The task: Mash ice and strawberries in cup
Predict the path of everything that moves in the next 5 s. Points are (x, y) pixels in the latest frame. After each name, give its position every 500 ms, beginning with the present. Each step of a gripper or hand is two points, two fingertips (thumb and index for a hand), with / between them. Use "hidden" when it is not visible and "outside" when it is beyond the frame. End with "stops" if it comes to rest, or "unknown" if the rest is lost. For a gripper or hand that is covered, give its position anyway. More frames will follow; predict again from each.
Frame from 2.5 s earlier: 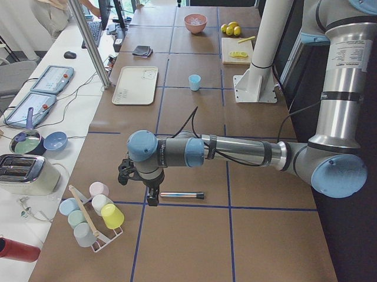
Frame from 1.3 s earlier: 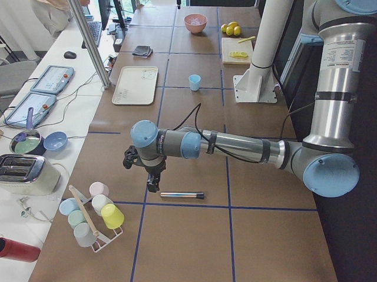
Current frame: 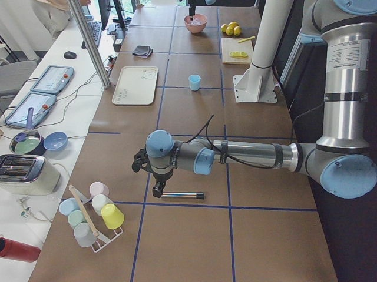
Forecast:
clear ice cube: (197, 23) (197, 23) (197, 23) (197, 23) (197, 23) (197, 23) (193, 21) (188, 21) (181, 29) (184, 45) (188, 62)
hand on the left: (90, 2)/(88, 5) (91, 4)/(89, 7) (94, 8)/(93, 11) (98, 12)/(98, 16) (98, 13)/(98, 17) (93, 11)/(91, 15) outside outside outside outside outside
robot's right gripper: (192, 22)/(194, 17) (195, 25)/(199, 21) (198, 26)/(202, 21) (198, 27)/(202, 23) (197, 27)/(201, 22) (198, 26)/(200, 24) (196, 24)/(198, 23) (188, 23)/(189, 22) (180, 33)/(183, 33) (185, 56)/(187, 56) (187, 73)/(189, 72)

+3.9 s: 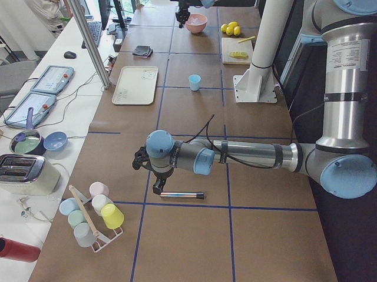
clear ice cube: (180, 27) (184, 43) (187, 59) (191, 75) hidden hidden hidden hidden hidden hidden hidden
robot's right gripper: (181, 31)/(183, 30) (184, 52)/(186, 52) (186, 71)/(189, 70) (190, 79)/(193, 78) (192, 80)/(195, 78) (190, 78)/(198, 73) (186, 53)/(194, 50) (190, 32)/(195, 28) (195, 19)/(196, 14) stops

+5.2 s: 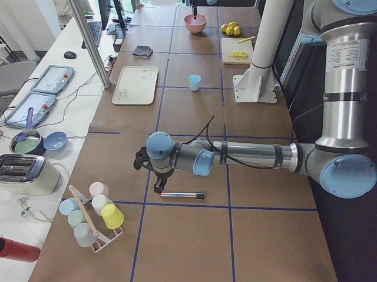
clear ice cube: (196, 22) (196, 22) (196, 22) (196, 22) (195, 22) (194, 21) (192, 20) (191, 31) (191, 51) (191, 70) hidden
robot's right gripper: (196, 21)/(194, 15) (196, 23)/(195, 18) (197, 24)/(195, 20) (197, 25)/(195, 21) (196, 25)/(195, 22) (195, 24)/(195, 23) (193, 21)/(192, 19) (189, 32)/(190, 31) (191, 58)/(193, 57) (191, 73)/(193, 72) (195, 78)/(196, 77)

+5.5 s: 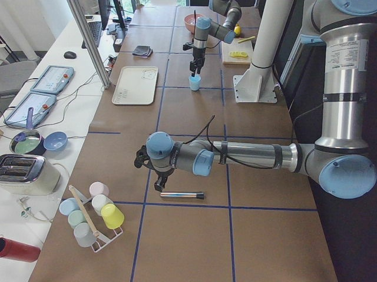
hand on the left: outside outside outside outside outside outside outside outside (61, 13)/(59, 21) (65, 21)/(64, 30) (65, 29)/(64, 39)
robot's right gripper: (193, 78)/(198, 75) (188, 63)/(194, 60) (184, 39)/(191, 36) (189, 23)/(194, 19) (191, 21)/(197, 15) (193, 23)/(198, 18) (194, 23)/(199, 18) (196, 23)/(200, 19) (196, 23)/(200, 20) (197, 22)/(198, 21) (192, 17)/(193, 16)

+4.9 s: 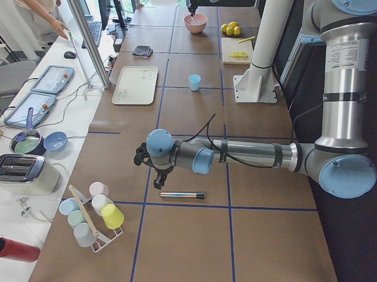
clear ice cube: (193, 15) (189, 29) (188, 43) (192, 58) (196, 72) hidden hidden hidden hidden hidden hidden
hand on the left: (68, 29)/(68, 39) (50, 29)/(47, 36) (37, 28)/(34, 34) outside outside outside outside outside outside outside (26, 32)/(24, 37)
hand on the right: (57, 4)/(59, 6) (56, 8)/(59, 11) (53, 13)/(56, 16) (45, 18)/(48, 21) (38, 22)/(40, 25) outside outside outside (54, 16)/(55, 19) stops
robot's left gripper: (162, 184)/(170, 166) (162, 184)/(170, 166) (162, 185)/(170, 166) (162, 184)/(170, 166) (161, 184)/(170, 165) (161, 183)/(169, 165) (162, 177)/(170, 159) (175, 158)/(180, 141) (188, 154)/(190, 140) (192, 154)/(194, 141) (191, 157)/(192, 144)
robot's right gripper: (193, 18)/(194, 17) (186, 22)/(187, 21) (188, 51)/(189, 50) (195, 72)/(196, 71) (196, 75)/(197, 74) (193, 76)/(195, 75) (184, 64)/(191, 60) (177, 36)/(183, 33) (177, 26)/(182, 23) stops

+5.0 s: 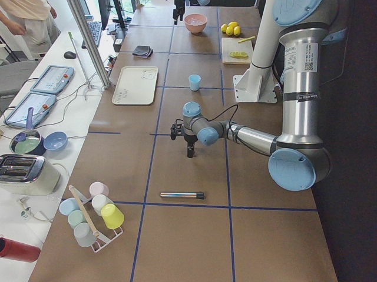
hand on the left: (26, 32)/(24, 37) (32, 35)/(30, 43) (31, 38)/(29, 47) (26, 42)/(23, 50) (21, 45)/(16, 52) outside outside outside outside outside outside
hand on the right: (53, 16)/(55, 18) (53, 16)/(56, 19) outside outside outside outside (19, 51)/(24, 53) (21, 51)/(25, 52) (23, 53)/(27, 52) stops
robot's left gripper: (190, 157)/(192, 144) (190, 159)/(192, 146) (191, 158)/(192, 148) (194, 144)/(194, 140) (189, 98)/(189, 93) (198, 80)/(198, 76) (198, 78)/(198, 74) (194, 76)/(194, 72) (193, 79)/(193, 70) (186, 95)/(187, 84) (175, 130)/(178, 119)

